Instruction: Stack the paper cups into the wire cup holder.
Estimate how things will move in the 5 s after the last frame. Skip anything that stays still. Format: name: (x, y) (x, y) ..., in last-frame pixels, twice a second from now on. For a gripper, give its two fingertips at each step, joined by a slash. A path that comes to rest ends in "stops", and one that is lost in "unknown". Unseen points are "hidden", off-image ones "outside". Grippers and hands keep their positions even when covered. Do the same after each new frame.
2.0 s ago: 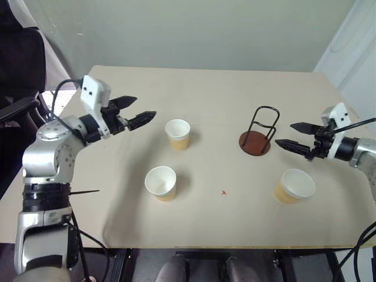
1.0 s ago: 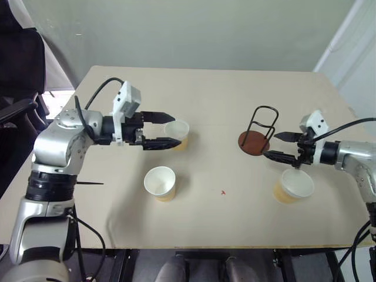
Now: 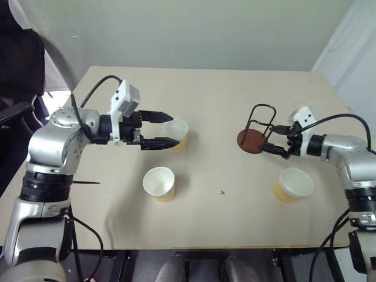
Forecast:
black wire cup holder with round wooden base: (256, 132) (253, 134) (250, 136) (231, 160) (225, 172) (226, 175) stops
tan and white paper cup: (293, 186) (293, 186) (293, 186) (293, 186) (293, 186) (293, 186) (293, 186) (293, 186) (293, 186) (292, 185) (287, 175)
left gripper: (173, 119)/(180, 142) (173, 127)/(177, 152) (172, 137)/(173, 164) (173, 152)/(168, 183) (173, 159)/(166, 191) (173, 160)/(168, 192) (178, 159)/(173, 191) (184, 159)/(179, 190) (186, 158)/(180, 189) (184, 158)/(179, 189) (180, 155)/(176, 186)
right gripper: (269, 128)/(258, 146) (262, 130)/(254, 141) (255, 135)/(254, 138) (238, 161)/(238, 165) (231, 172)/(231, 177) (232, 166)/(233, 188) (243, 157)/(244, 190) (261, 155)/(260, 191) (281, 174)/(283, 207) (288, 181)/(289, 207) (286, 180)/(282, 187)

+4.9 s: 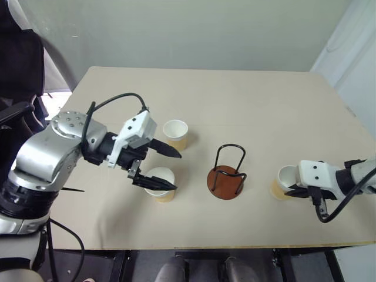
black wire cup holder with round wooden base: (226, 175) (226, 175) (226, 175) (225, 177) (223, 182) stops
tan and white paper cup: (289, 182) (278, 152) (262, 148) (250, 148) (248, 152) (248, 151) (242, 162) (227, 180) stops
left gripper: (182, 157)/(177, 188) (176, 148)/(174, 178) (179, 148)/(176, 178) (181, 147)/(178, 177) (180, 147)/(177, 176) (180, 146)/(176, 176) (180, 146)/(177, 175) (179, 143)/(176, 172) (173, 131)/(173, 159) (168, 130)/(166, 156) (175, 128)/(171, 153)
right gripper: (288, 187)/(284, 194) (278, 158)/(273, 166) (261, 158)/(258, 166) (249, 159)/(247, 167) (249, 162)/(245, 171) (250, 161)/(245, 171) (245, 165)/(244, 181) (236, 152)/(245, 189) (237, 137)/(242, 177) stops

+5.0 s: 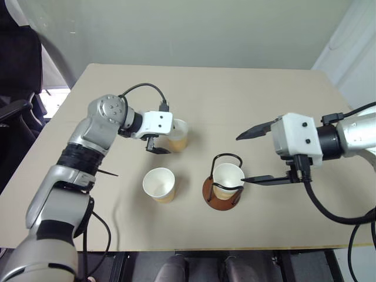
tan and white paper cup: (176, 135) (176, 135) (175, 134) (175, 134) (184, 120) (199, 110) (217, 129) (224, 148) (227, 157) (231, 161) (230, 176)
left gripper: (175, 128)/(171, 153) (177, 130)/(173, 153) (177, 135)/(176, 148) (177, 139)/(179, 145) (182, 123)/(187, 132) (193, 110)/(203, 126) (211, 126)/(219, 145) (219, 147)/(223, 164) (223, 156)/(224, 172) (229, 159)/(228, 176) (240, 142)/(222, 172)
right gripper: (236, 139)/(240, 180) (237, 142)/(242, 182) (238, 143)/(243, 183) (239, 144)/(245, 183) (246, 148)/(252, 187) (254, 154)/(259, 191) (274, 128)/(273, 168) (280, 125)/(279, 171) stops

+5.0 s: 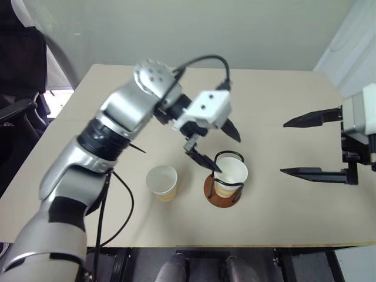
tan and white paper cup: (162, 183) (161, 183) (160, 183) (160, 183) (160, 183) (160, 183) (161, 180) (163, 172) (182, 144) (208, 136) (222, 141)
left gripper: (240, 142)/(222, 172) (213, 156)/(194, 190) (185, 171)/(166, 207) (175, 172)/(157, 207) (167, 173)/(149, 208) (162, 175)/(146, 209) (160, 179)/(154, 198) (159, 177)/(162, 185) (175, 144)/(181, 156) (198, 133)/(205, 149) (213, 138)/(218, 155)
right gripper: (283, 126)/(280, 170) (269, 133)/(273, 179) (254, 140)/(267, 188) (252, 140)/(265, 187) (250, 143)/(263, 188) (247, 145)/(261, 189) (249, 147)/(262, 191) (251, 144)/(264, 189) (257, 138)/(268, 178) (268, 139)/(277, 178) (280, 133)/(286, 173)

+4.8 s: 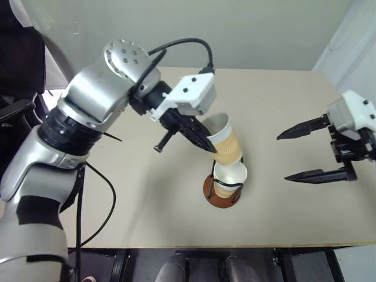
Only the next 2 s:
tan and white paper cup: (222, 138) (223, 145) (224, 152) (226, 161) (229, 169)
left gripper: (211, 135)/(217, 152) (214, 143)/(218, 159) (217, 151)/(219, 165) (223, 143)/(220, 163) (234, 122)/(224, 152)
right gripper: (277, 139)/(284, 178) (284, 123)/(288, 166) (291, 108)/(292, 154) (290, 102)/(288, 146) (287, 98)/(281, 138)

